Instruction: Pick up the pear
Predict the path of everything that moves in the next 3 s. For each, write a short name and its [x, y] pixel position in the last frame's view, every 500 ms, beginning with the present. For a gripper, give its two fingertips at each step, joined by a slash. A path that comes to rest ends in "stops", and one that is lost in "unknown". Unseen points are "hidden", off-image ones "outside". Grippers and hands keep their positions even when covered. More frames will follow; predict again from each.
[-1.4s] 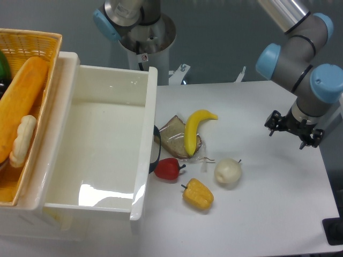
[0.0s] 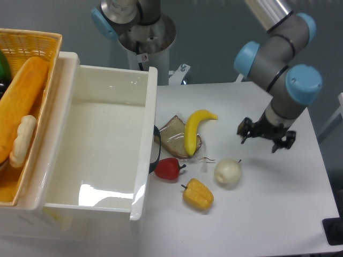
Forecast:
pale white pear: [228, 172] [228, 172] [228, 172] [230, 171] [242, 166] [260, 157] [279, 149]
gripper: [276, 149]/[248, 141] [256, 165]/[230, 155] [247, 172]/[221, 161] [243, 178]/[221, 169] [243, 173]/[232, 169] [262, 167]/[254, 164] [284, 151]/[280, 150]

